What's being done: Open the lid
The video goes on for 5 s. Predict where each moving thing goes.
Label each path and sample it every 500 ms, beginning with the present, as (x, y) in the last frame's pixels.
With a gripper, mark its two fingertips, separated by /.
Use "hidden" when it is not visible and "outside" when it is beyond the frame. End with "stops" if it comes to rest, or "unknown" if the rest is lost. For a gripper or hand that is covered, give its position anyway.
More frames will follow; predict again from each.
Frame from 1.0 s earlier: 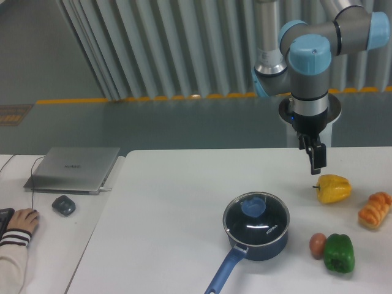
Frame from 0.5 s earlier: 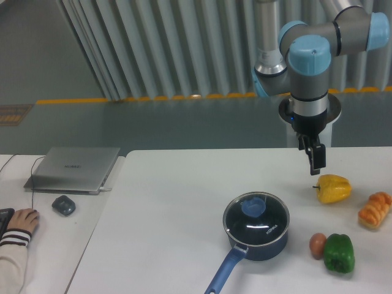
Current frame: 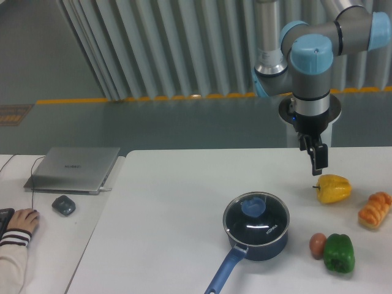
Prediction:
robot gripper: (317, 175)/(322, 168) (312, 178)/(320, 170) (289, 174)/(301, 178) (266, 170)/(282, 186) (248, 177)/(268, 194) (244, 188)/(263, 203) (245, 198)/(260, 212) (246, 201)/(259, 214) (246, 202)/(258, 215) (246, 203)/(257, 215) (245, 200)/(255, 212)

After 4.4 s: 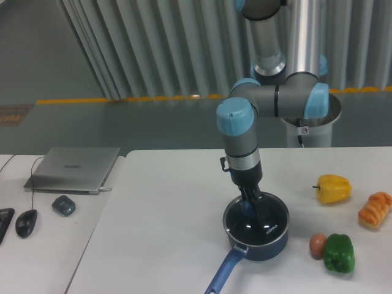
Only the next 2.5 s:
glass lid with blue knob: (256, 218) (254, 215) (253, 213) (250, 209) (249, 203) (250, 199)
robot gripper: (247, 203)/(257, 216) (245, 200)/(256, 213) (243, 197)/(254, 210) (242, 194)/(255, 207) (242, 189)/(258, 203) (244, 184)/(260, 198)

